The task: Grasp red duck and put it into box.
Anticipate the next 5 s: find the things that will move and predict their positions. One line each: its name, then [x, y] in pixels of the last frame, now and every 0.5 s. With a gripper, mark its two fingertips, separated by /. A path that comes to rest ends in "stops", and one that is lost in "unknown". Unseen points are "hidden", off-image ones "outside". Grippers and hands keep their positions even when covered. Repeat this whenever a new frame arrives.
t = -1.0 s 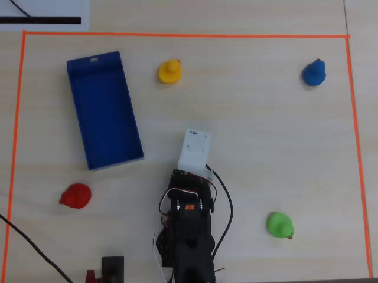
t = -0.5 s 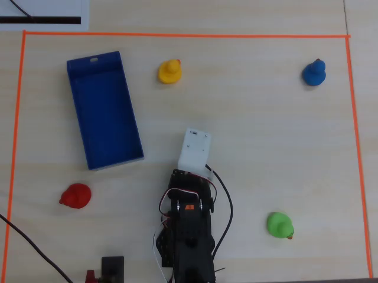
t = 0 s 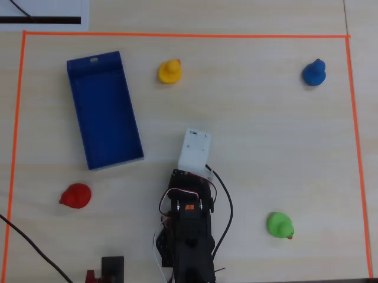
gripper: [187, 174]/[187, 174] [187, 174]/[187, 174] [187, 174]/[187, 174] [187, 174]/[187, 174] [186, 174]/[186, 174] [185, 172]/[185, 172] [164, 161]/[140, 158] [92, 199]/[58, 203] [75, 205]/[40, 217] [74, 184]/[42, 197] [80, 186]/[49, 196]

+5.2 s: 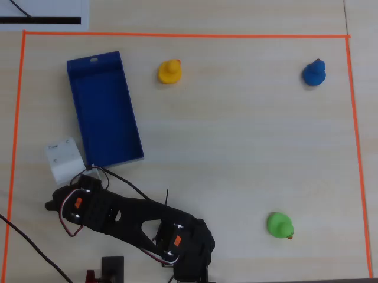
red duck: hidden [76, 196] [76, 196] hidden hidden [83, 138] [89, 116] [96, 95] [101, 85] [105, 77] [105, 77]
blue box: [105, 110] [105, 110] [105, 110] [105, 110] [105, 110] [106, 102] [107, 97] stops
gripper: [81, 192]/[52, 202] [81, 192]/[51, 201] [80, 194]/[50, 203] [81, 197]/[55, 204] [83, 197]/[77, 199] [79, 143]/[73, 143] [83, 111]/[78, 111] [101, 80]/[96, 80] [110, 85]/[87, 84] [147, 64]/[147, 64] [170, 99]/[170, 99]

